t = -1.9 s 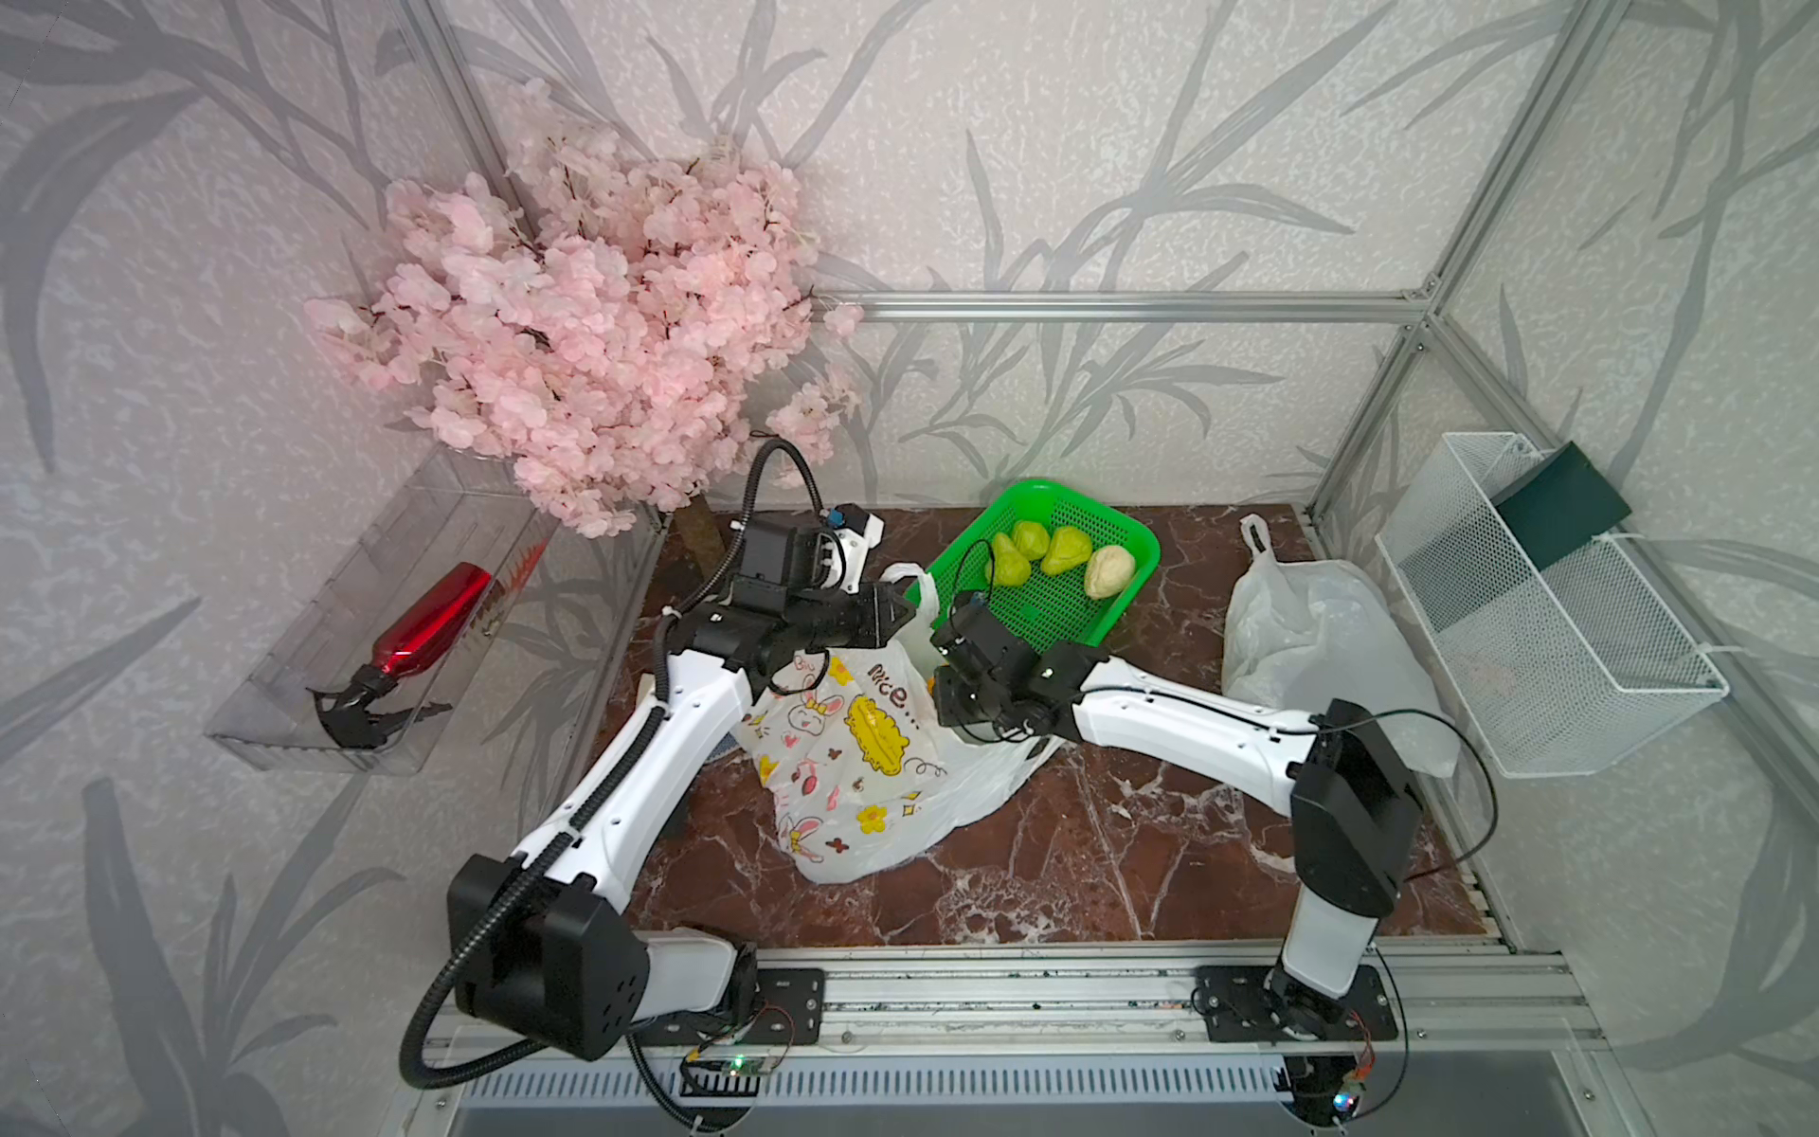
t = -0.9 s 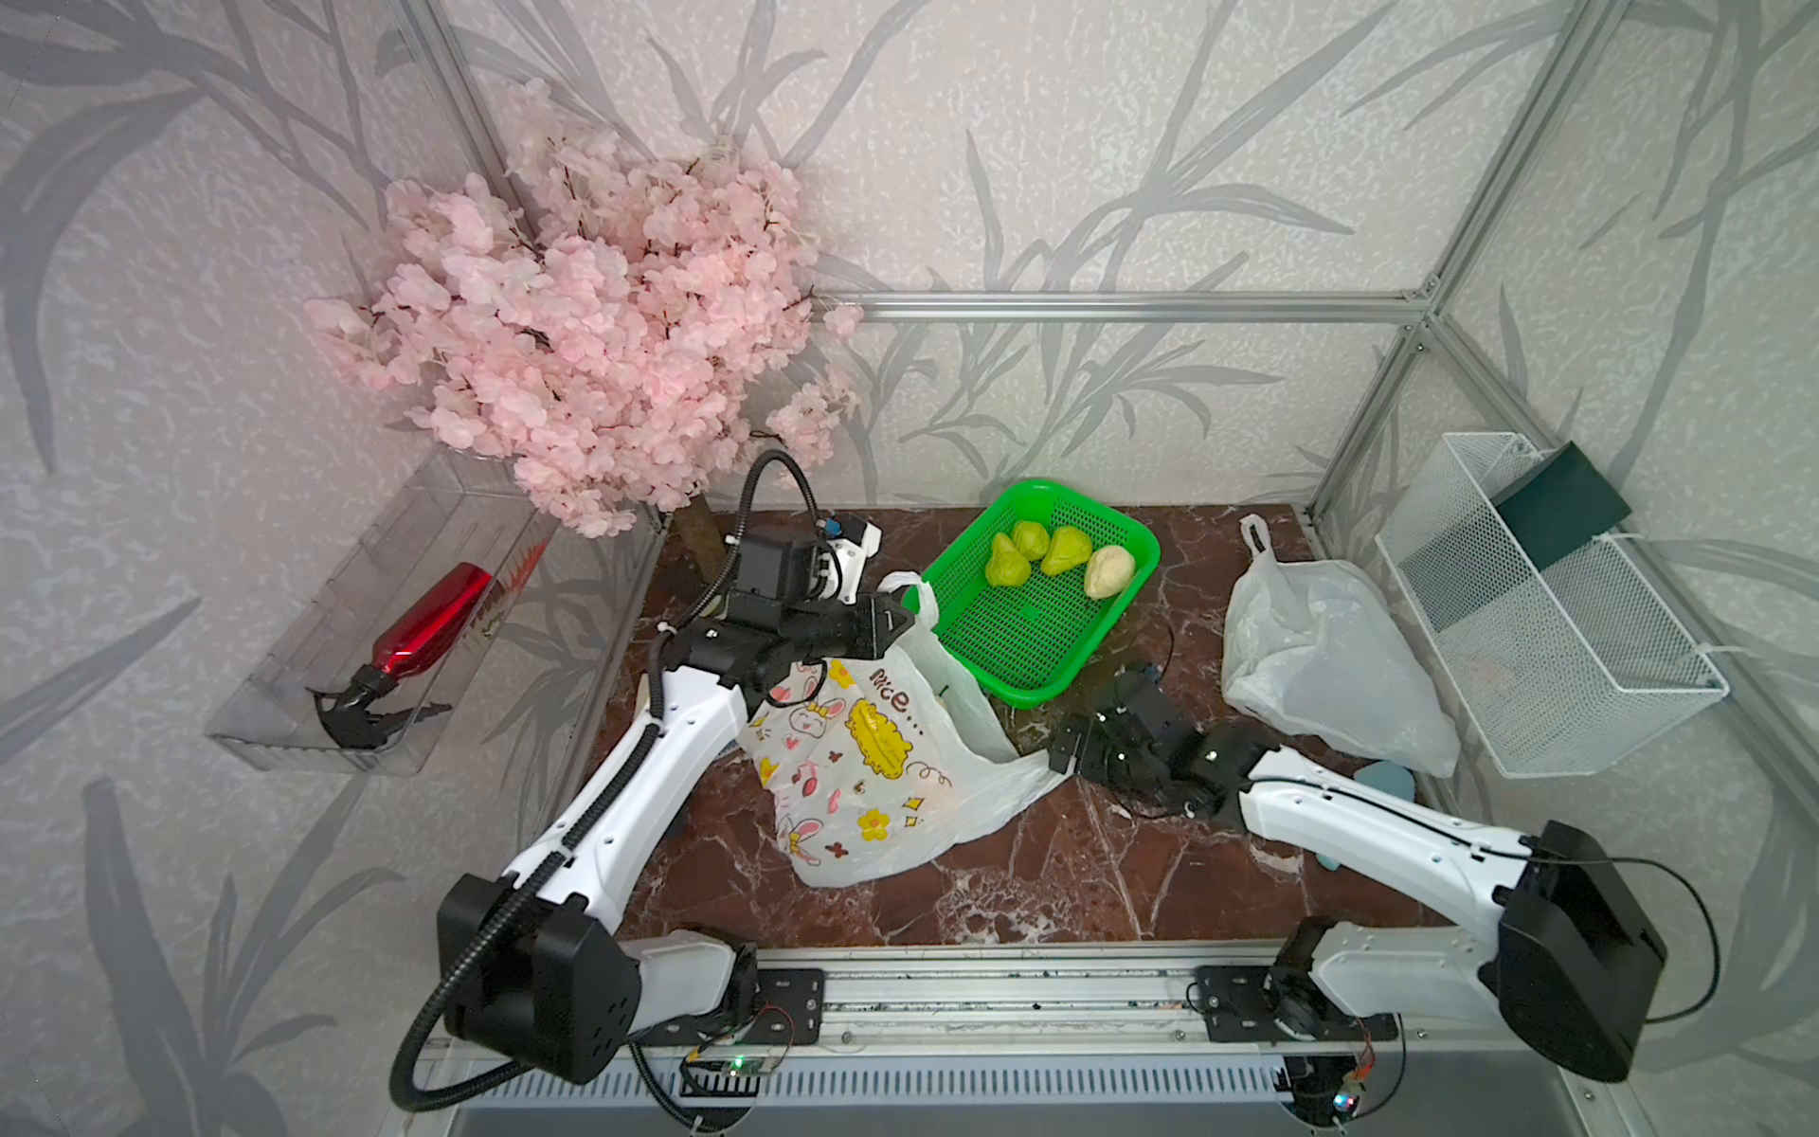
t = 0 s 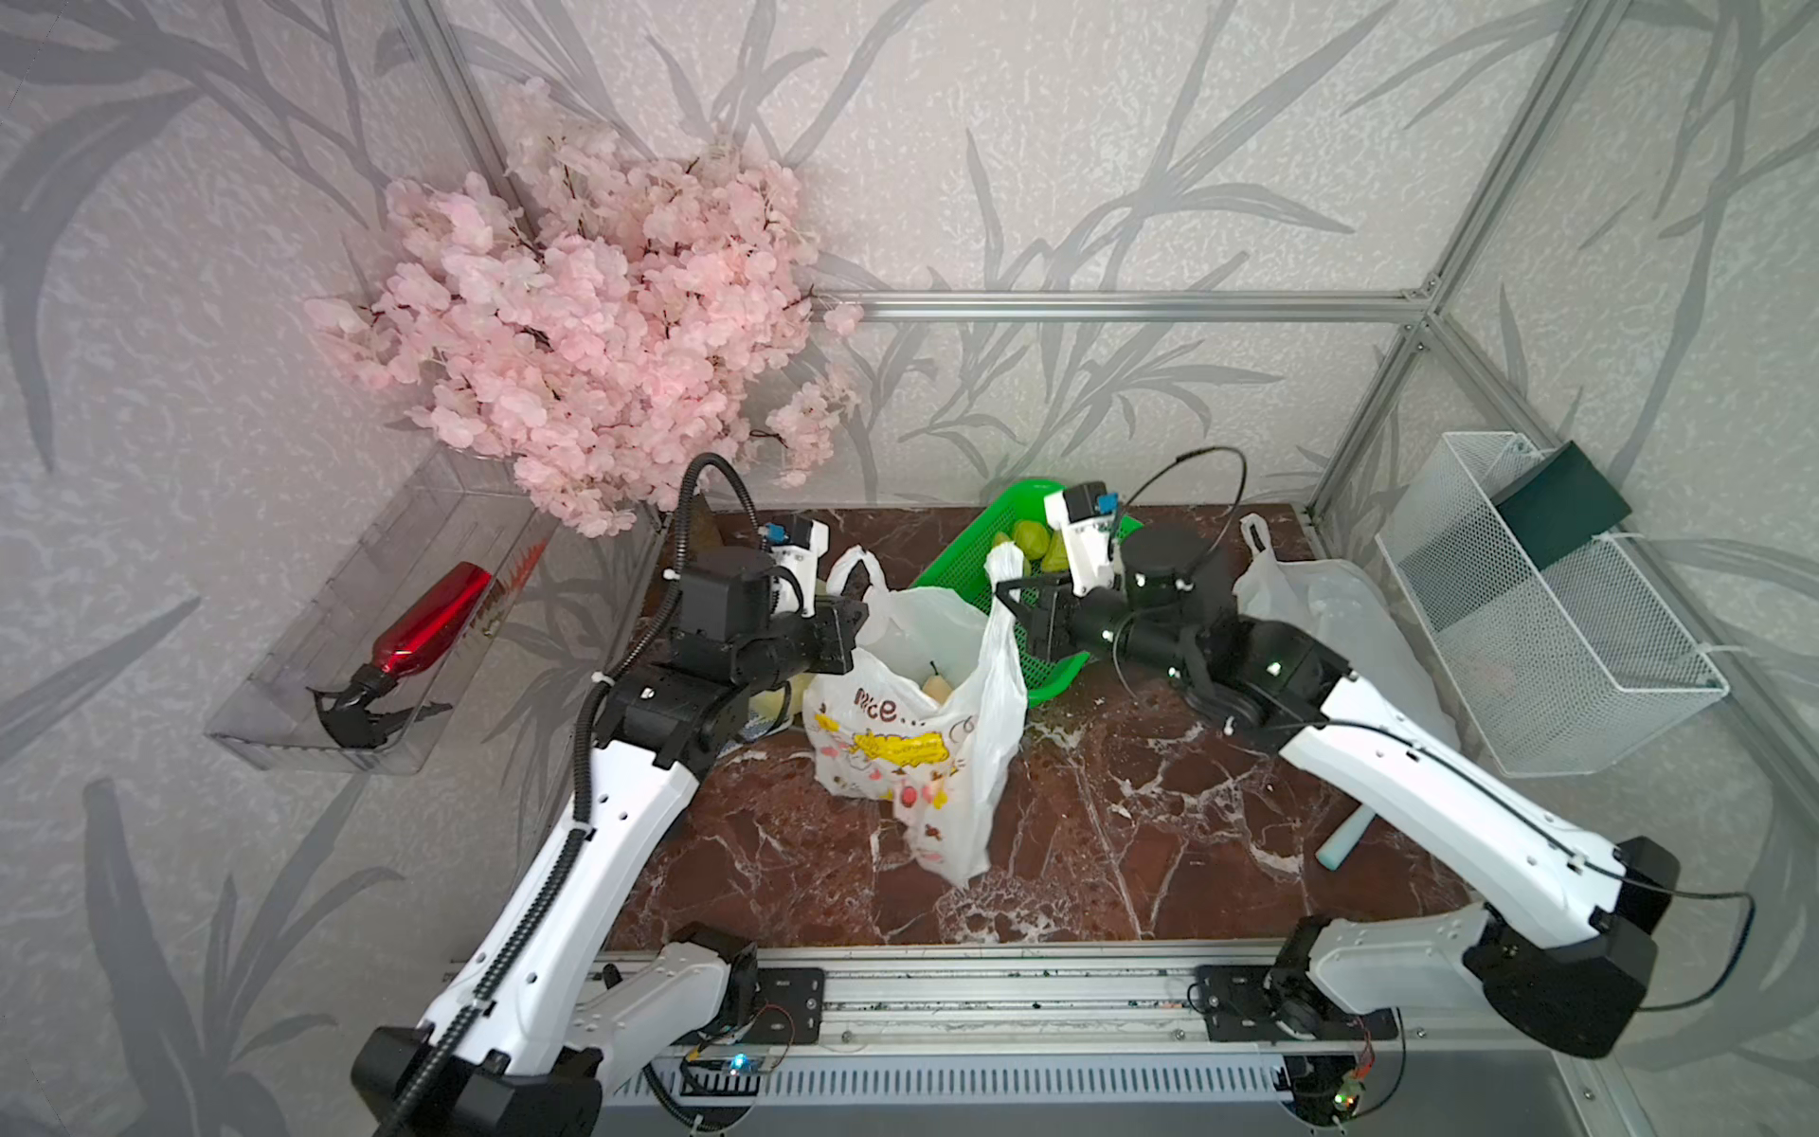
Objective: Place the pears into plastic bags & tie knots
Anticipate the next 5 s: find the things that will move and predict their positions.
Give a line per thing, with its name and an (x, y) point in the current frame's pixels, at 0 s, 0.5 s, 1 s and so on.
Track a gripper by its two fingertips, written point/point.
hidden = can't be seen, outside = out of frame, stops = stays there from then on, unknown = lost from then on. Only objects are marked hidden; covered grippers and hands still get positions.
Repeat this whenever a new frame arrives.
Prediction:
white printed plastic bag: (921, 716) (984, 712) (1009, 714) (1009, 716) (1013, 715) (1019, 712) (1019, 710) (1009, 708) (998, 706) stops
robot's left gripper: (865, 611)/(867, 611) (936, 643)/(937, 643) (945, 639)/(946, 639) (935, 651)/(937, 651) (918, 652)/(942, 664) (897, 598)/(960, 648) (936, 579)/(972, 619) (941, 600)/(942, 601) (924, 591)/(926, 592) (927, 596)/(928, 597) (940, 591)/(941, 591)
robot's right gripper: (1000, 588)/(1002, 588) (1052, 568)/(1070, 563) (990, 627)/(1018, 593) (918, 626)/(942, 593) (914, 579)/(916, 576) (911, 561)/(913, 558) (917, 580)/(918, 577) (1005, 539)/(1028, 514) (1104, 658)/(1153, 624) (1070, 661)/(1112, 623) (1068, 636)/(1069, 634)

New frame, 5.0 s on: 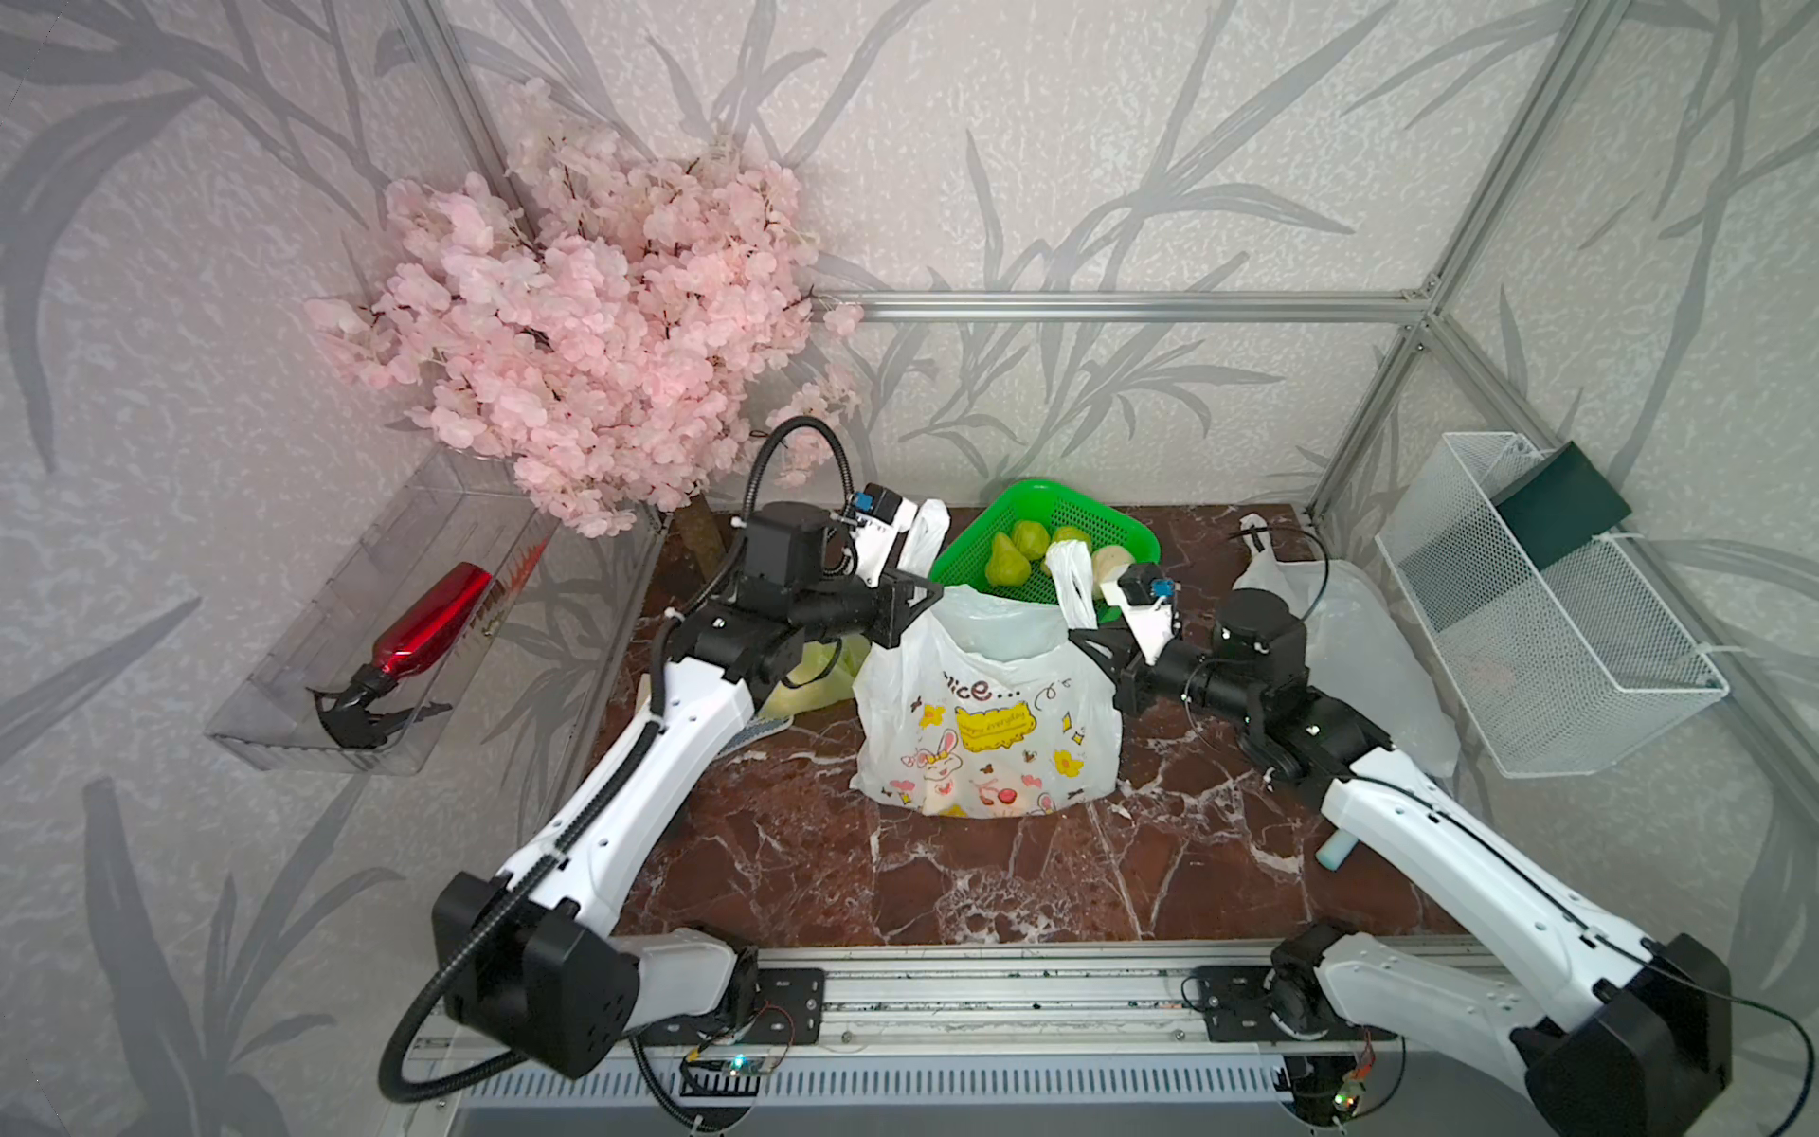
white printed plastic bag: (989, 699) (982, 721) (978, 733) (978, 730) (978, 725) (977, 728) (976, 742) (975, 749) stops
robot's left gripper: (940, 591)/(941, 591) (995, 670)/(1003, 679) (992, 647)/(1001, 667) (999, 644)/(999, 645) (993, 636)/(993, 637) (987, 638)/(989, 641) (984, 635)/(985, 636) (974, 660)/(975, 661) (971, 669)/(980, 680) (966, 681)/(984, 704) (963, 683)/(986, 714)
robot's right gripper: (1068, 636)/(1069, 634) (1022, 655)/(1022, 652) (1002, 668)/(1003, 665) (1007, 672)/(1026, 633) (1010, 569)/(1035, 562) (1011, 564)/(1012, 564) (1025, 662)/(1026, 662) (995, 699)/(996, 698) (980, 706)/(982, 706) (959, 715)/(960, 715) (957, 713)/(958, 713)

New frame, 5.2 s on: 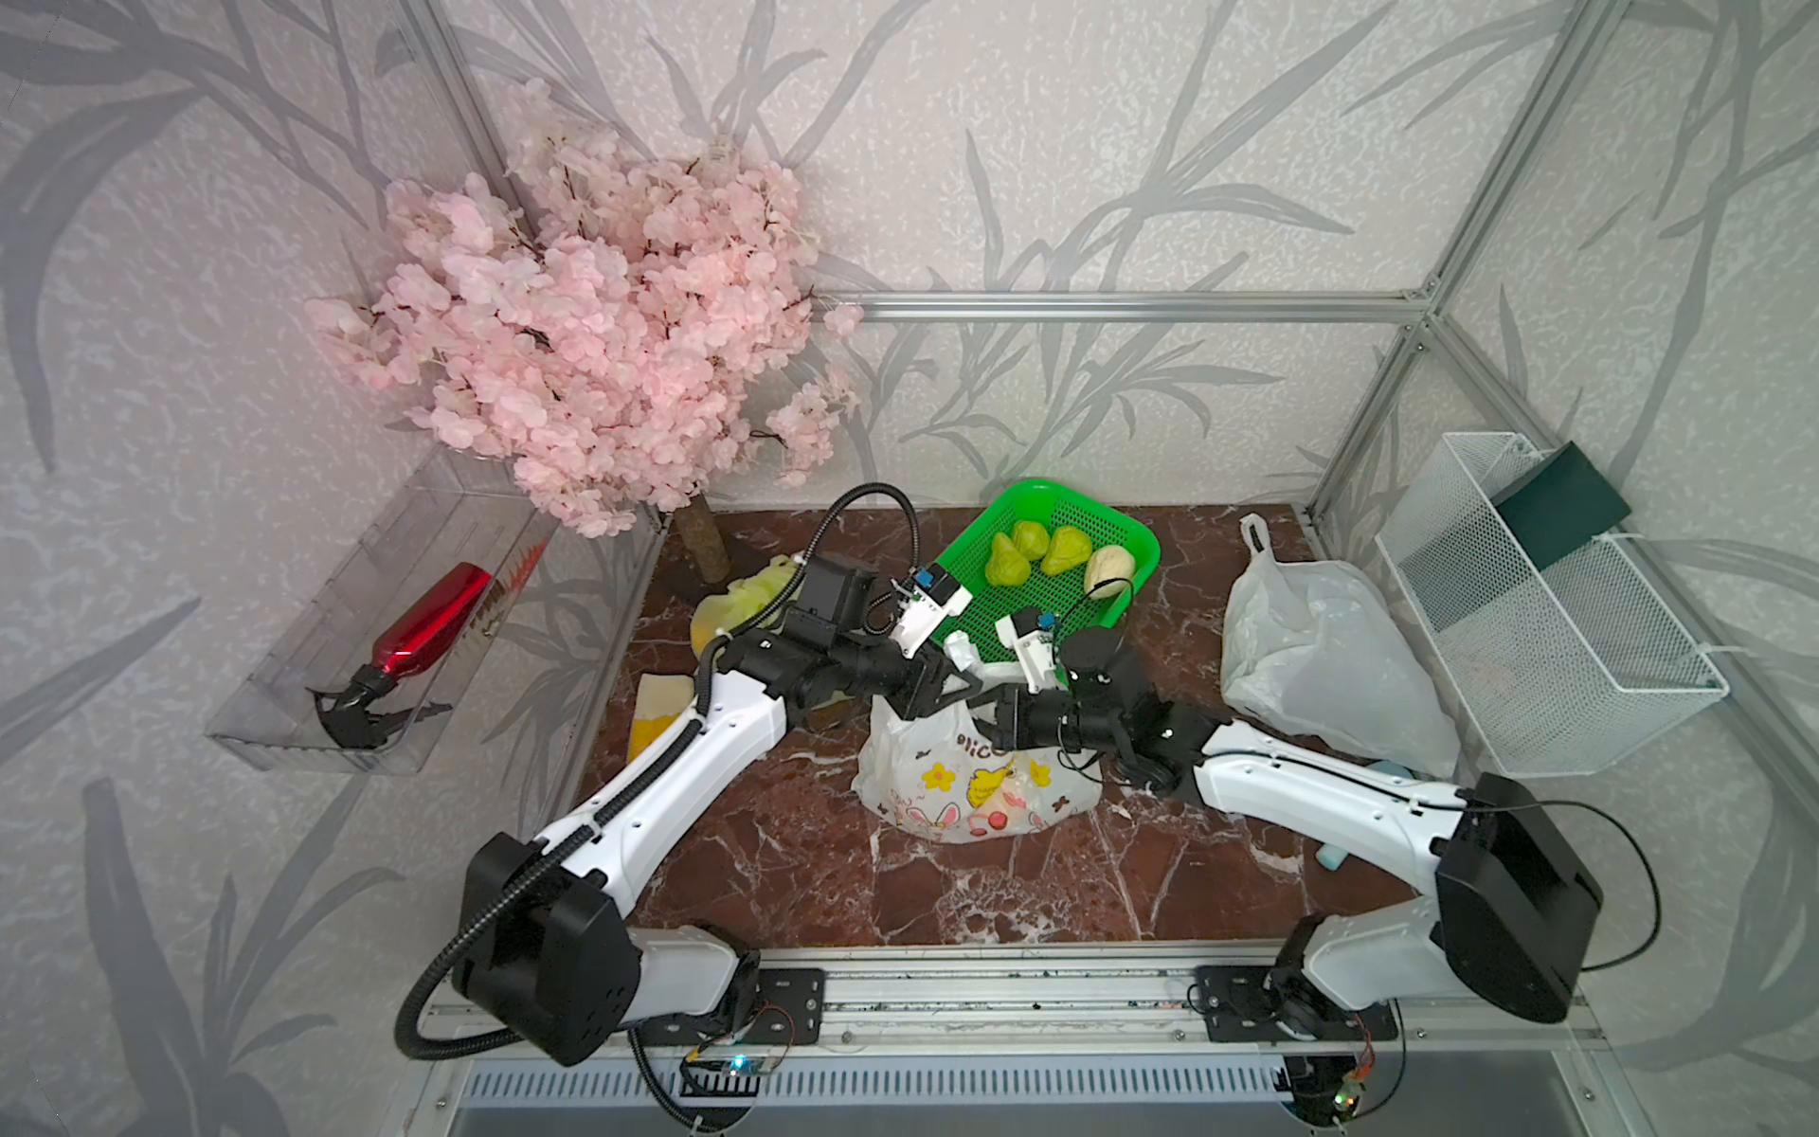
robot's left gripper: (964, 671)/(980, 686) (969, 666)/(971, 667) (969, 663)/(969, 665) (975, 669)/(975, 671) (947, 676)/(960, 693) (989, 735)/(999, 751) (933, 724)/(947, 743) (926, 677)/(940, 689) (953, 676)/(970, 693) (920, 646)/(940, 657) (926, 668)/(941, 672)
robot's right gripper: (955, 713)/(957, 713) (962, 716)/(970, 715) (992, 698)/(1018, 653) (970, 699)/(982, 673) (971, 673)/(972, 672) (942, 666)/(943, 664) (954, 649)/(955, 648) stops

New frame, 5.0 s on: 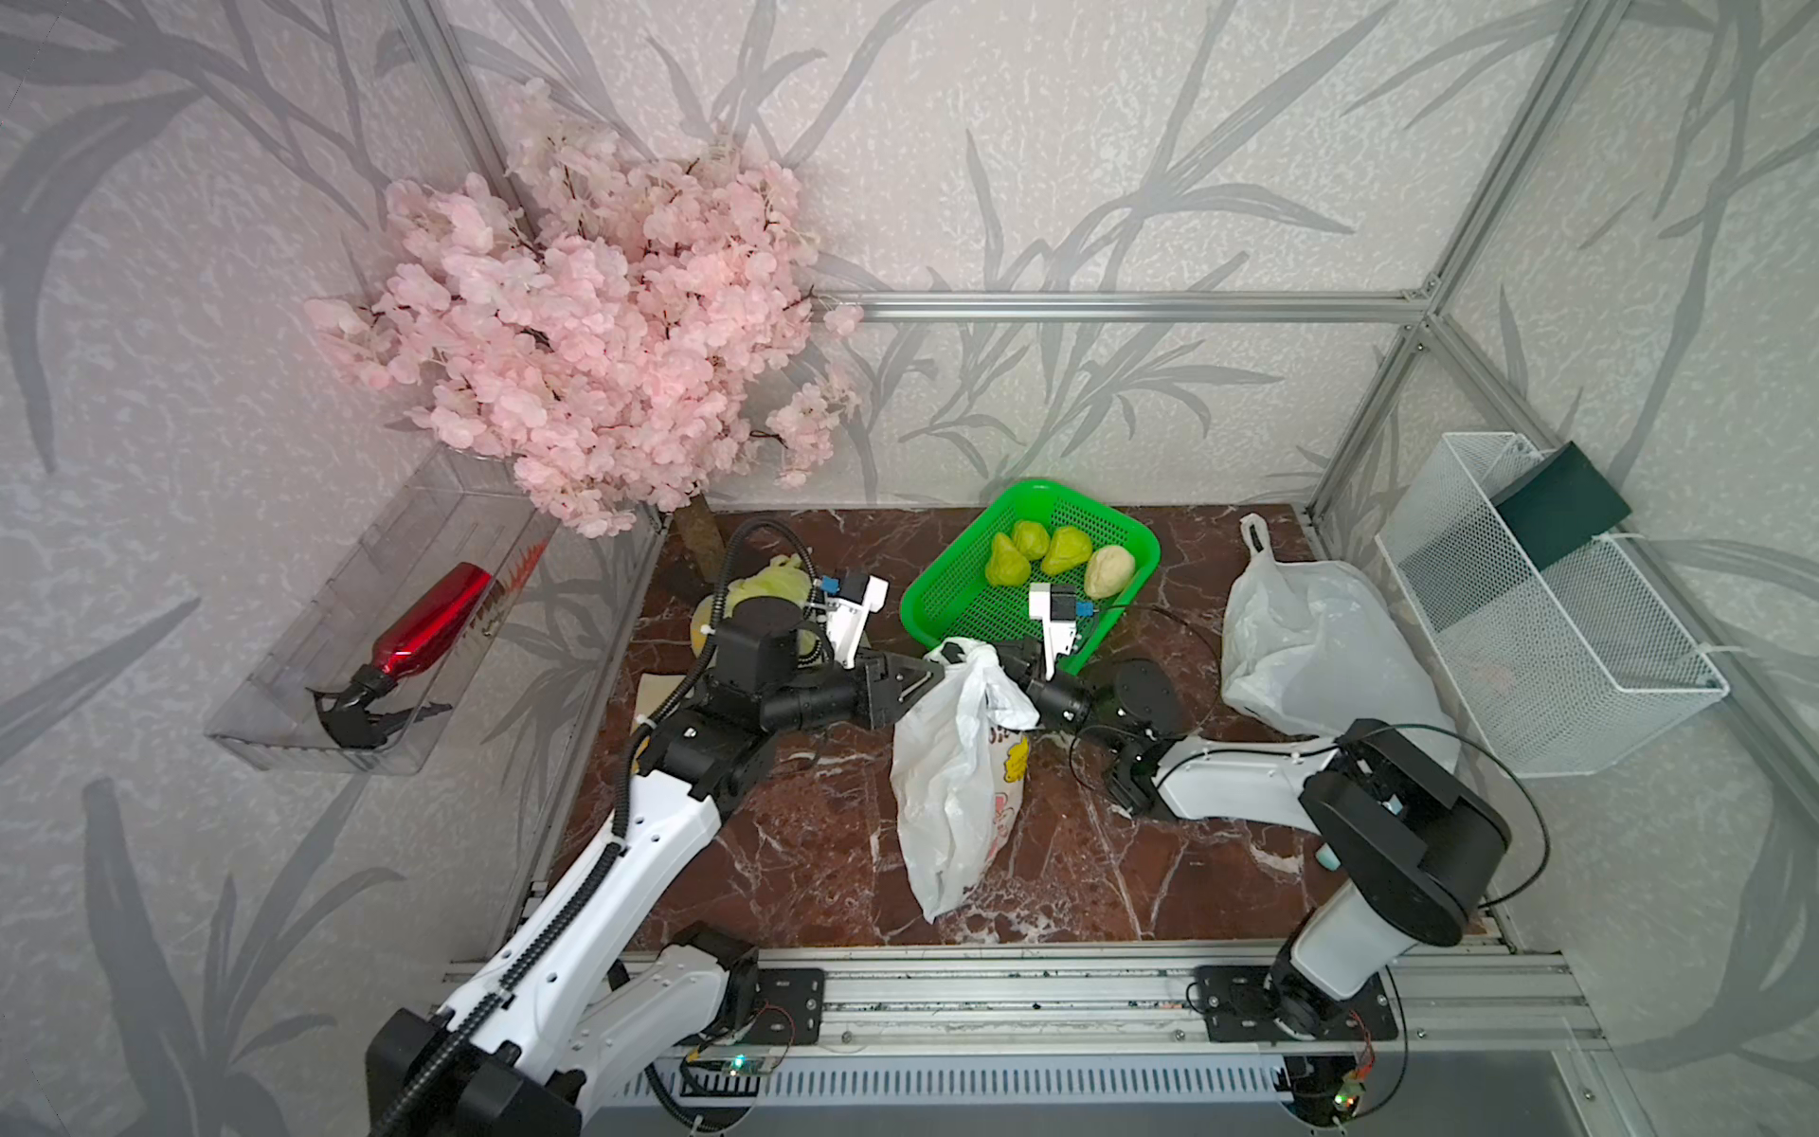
robot's left gripper: (926, 668)/(941, 672) (926, 674)/(943, 672) (932, 647)/(939, 646) (936, 655)/(937, 655) (917, 656)/(918, 656) (909, 640)/(910, 640) (911, 640)/(912, 640) (837, 650)/(838, 650) (811, 706)/(812, 705) (771, 663)/(799, 656) (807, 659)/(834, 656)
robot's right gripper: (945, 648)/(945, 647) (945, 649)/(945, 648) (945, 649)/(945, 648) (945, 650)/(945, 648) (987, 646)/(992, 640) (990, 672)/(1014, 661) (971, 711)/(987, 702) (1063, 711)/(1064, 711) (1102, 742)/(1111, 745) (979, 737)/(1039, 709) (945, 766)/(971, 754)

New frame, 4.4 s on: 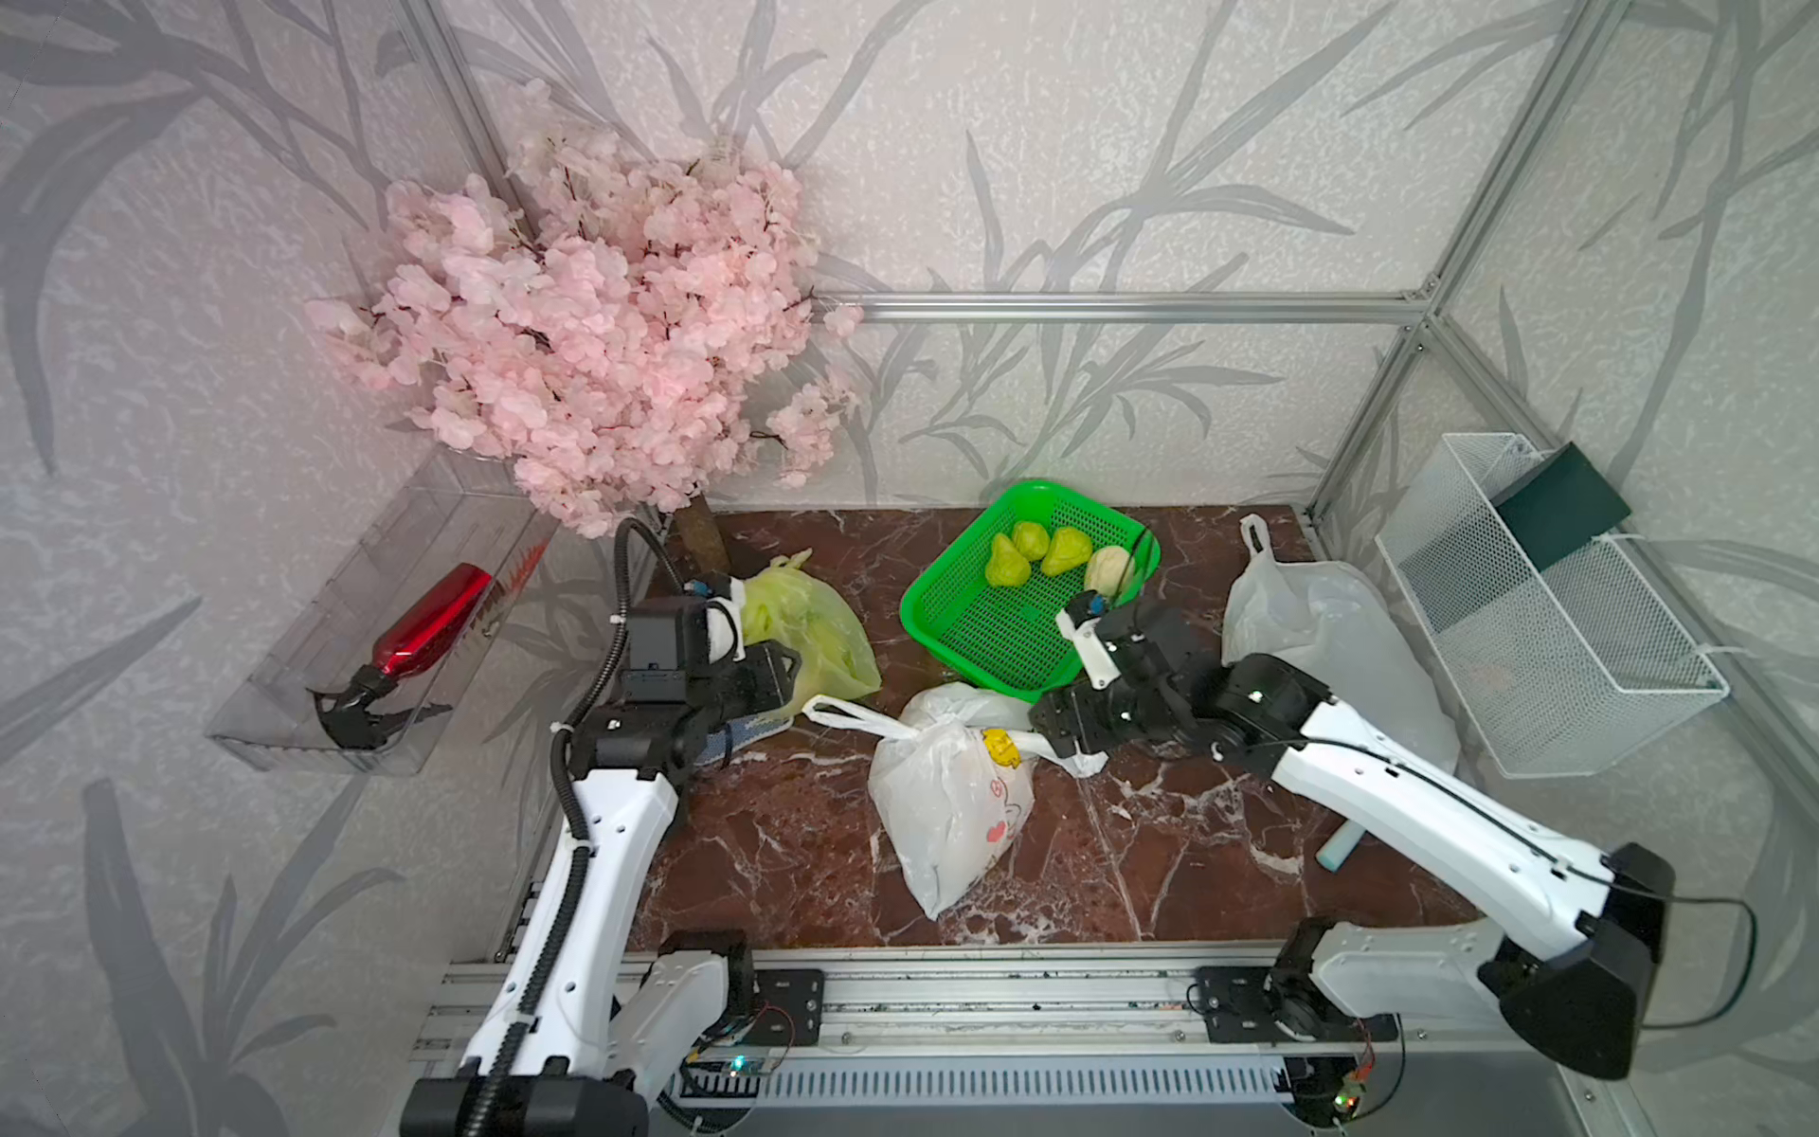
white printed plastic bag: (952, 787) (959, 746) (966, 704) (1121, 599) (1157, 598) (1165, 616) stops
white printed plastic bag: (1327, 654) (1327, 654) (1327, 654) (1327, 654) (1322, 656) (1319, 657) (1311, 608) (1303, 556) (1268, 518) (1061, 565) (1018, 654)
robot's left gripper: (770, 665)/(798, 658) (800, 658)/(828, 654) (809, 658)/(836, 655) (835, 638)/(860, 635) (880, 656)/(904, 654) (890, 661)/(915, 660) (893, 668)/(917, 668) (890, 671)/(914, 671) (899, 665)/(921, 667) (871, 647)/(900, 645) (843, 660)/(877, 646)
robot's right gripper: (1032, 718)/(1089, 698) (928, 757)/(983, 732) (948, 740)/(950, 739) (1157, 555)/(1159, 555) (1182, 565)/(1187, 565) (1211, 610)/(1268, 616) (1235, 687)/(1293, 703) (1274, 683)/(1276, 684) (1235, 478)/(1238, 478) (1037, 537)/(1038, 538) (1104, 707)/(1105, 709)

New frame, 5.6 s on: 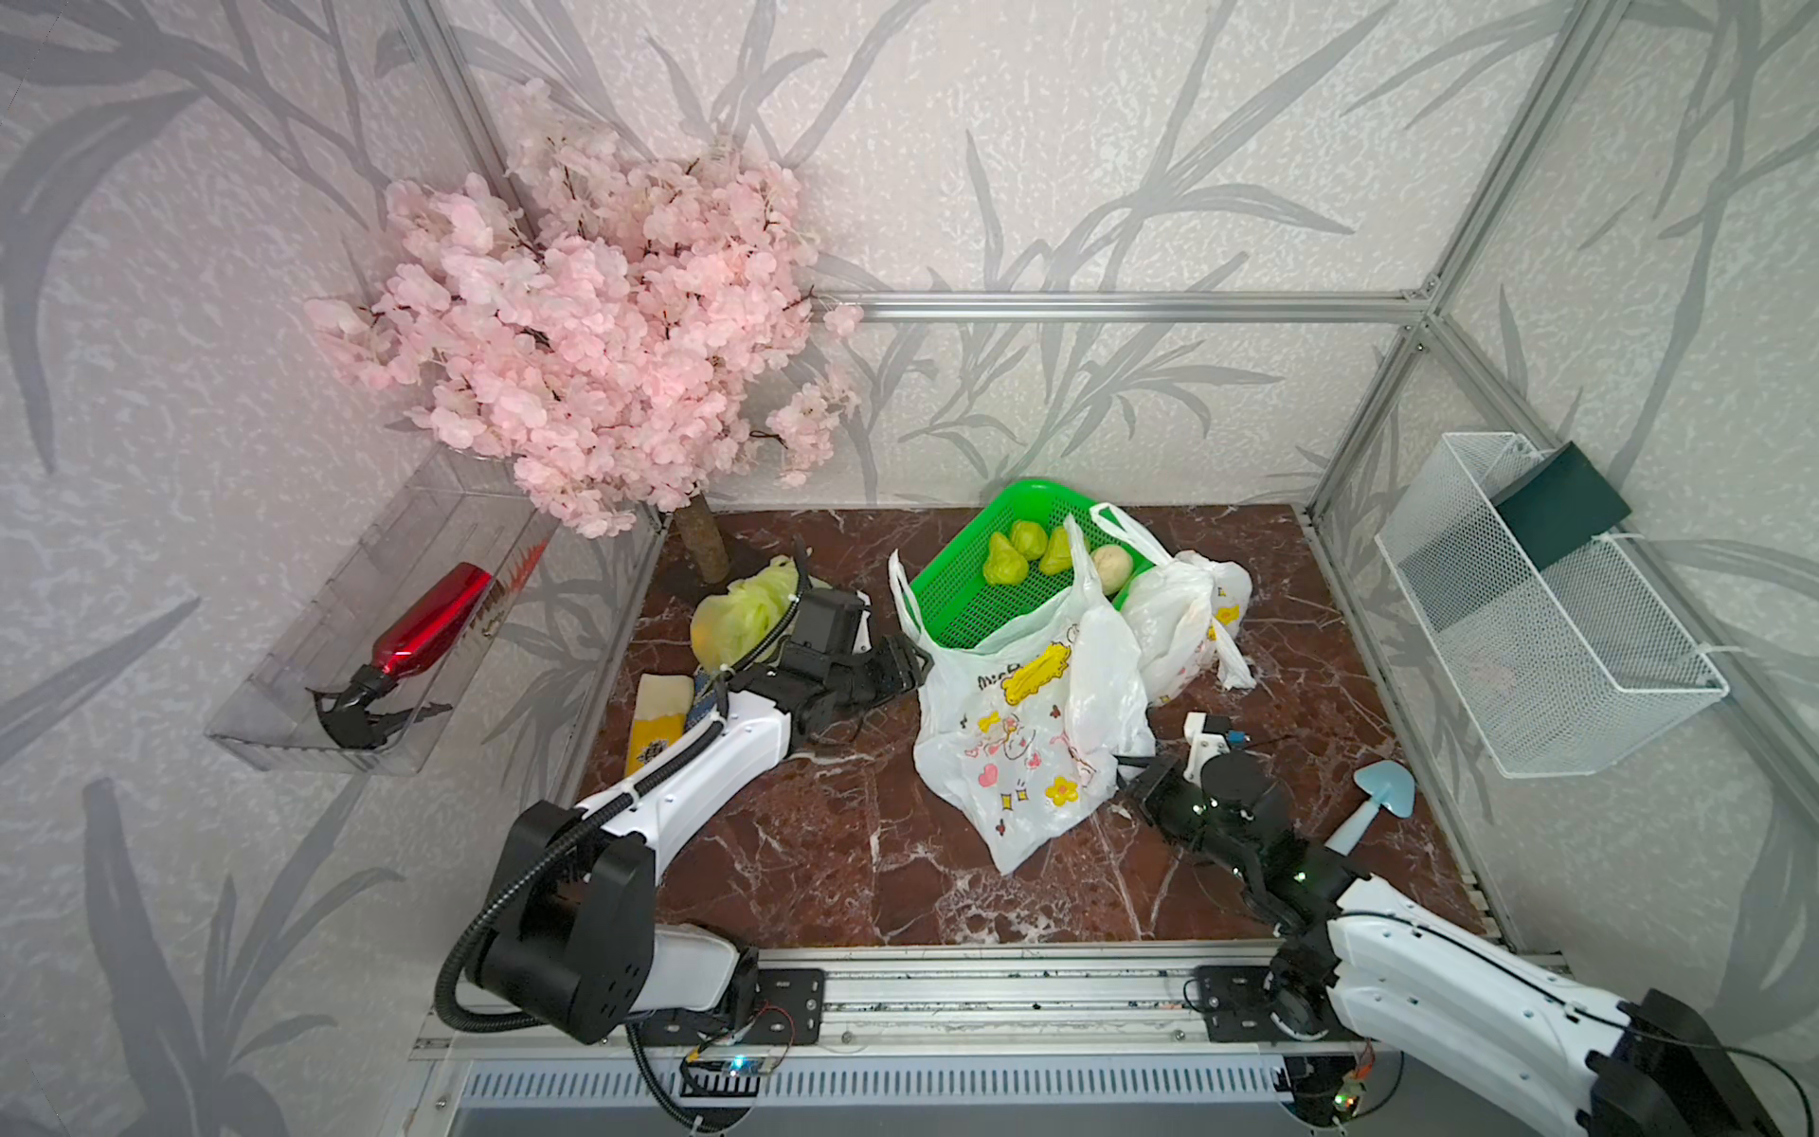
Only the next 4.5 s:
white printed plastic bag: (1026, 702) (1023, 702) (1020, 688) (917, 654) (894, 656) (885, 654) (896, 664) (878, 653) (892, 665) (911, 684)
yellow-green pear: (1006, 563) (1006, 563) (1006, 563) (1006, 563) hidden hidden hidden (1018, 560) (1055, 558) (1008, 584)
robot's left gripper: (893, 680)/(929, 660) (915, 656)/(939, 646) (923, 621)/(924, 621) (847, 575)/(849, 576) (821, 580)/(823, 581) (830, 581)/(832, 581) (839, 586)/(841, 587) (794, 590)/(796, 591) (817, 600)/(819, 600) (861, 606)/(862, 607)
robot's right gripper: (1111, 760)/(1111, 761) (1103, 760)/(1104, 761) (1120, 709)/(1145, 728) (1109, 614)/(1153, 626) (1003, 586)/(1054, 583) (979, 565)/(1027, 563) (997, 580)/(1029, 580) (1012, 573)/(1045, 573) (1032, 584)/(1065, 584) (982, 610)/(1009, 596)

